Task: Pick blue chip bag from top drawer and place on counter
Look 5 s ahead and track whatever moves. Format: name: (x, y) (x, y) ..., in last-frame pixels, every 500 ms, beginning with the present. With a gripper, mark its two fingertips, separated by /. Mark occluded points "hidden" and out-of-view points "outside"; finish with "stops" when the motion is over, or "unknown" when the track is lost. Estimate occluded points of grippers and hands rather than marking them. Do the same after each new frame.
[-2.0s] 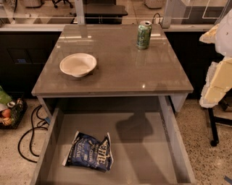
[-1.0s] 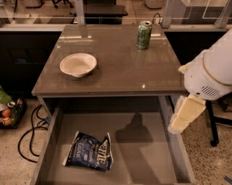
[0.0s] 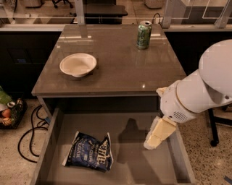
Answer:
blue chip bag: (90, 152) (90, 152) (90, 152) (90, 152) (90, 152) (90, 152) (90, 152) (90, 152) (90, 152) (88, 148) (87, 147)
robot gripper: (148, 146)/(157, 91) (140, 151)/(150, 96) (130, 157)/(141, 103) (121, 160)/(132, 107) (109, 163)/(119, 111) (106, 164)/(116, 112) (99, 167)/(108, 117) (95, 169)/(104, 123) (91, 171)/(99, 129) (92, 161)/(95, 139) (92, 155)/(94, 145)

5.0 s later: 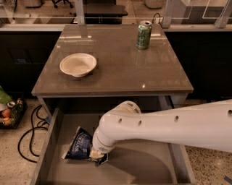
blue chip bag: (87, 147) (87, 147) (87, 148) (88, 147) (89, 142) (94, 132) (99, 120) (104, 115) (117, 100) (129, 85) (140, 69)
robot gripper: (92, 155)/(94, 145) (92, 155)/(94, 146) (92, 154)/(94, 145) (93, 151)/(95, 142) (94, 147)/(96, 137) (99, 138)/(103, 126) (105, 128)/(110, 114) (110, 123)/(115, 109) (123, 108)/(130, 94) (134, 91)/(141, 79) (145, 75)/(152, 63)

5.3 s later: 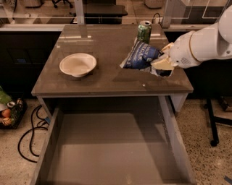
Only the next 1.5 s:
blue chip bag: (148, 59) (151, 55) stops
robot gripper: (152, 64)/(160, 53) (154, 60)/(162, 49) stops

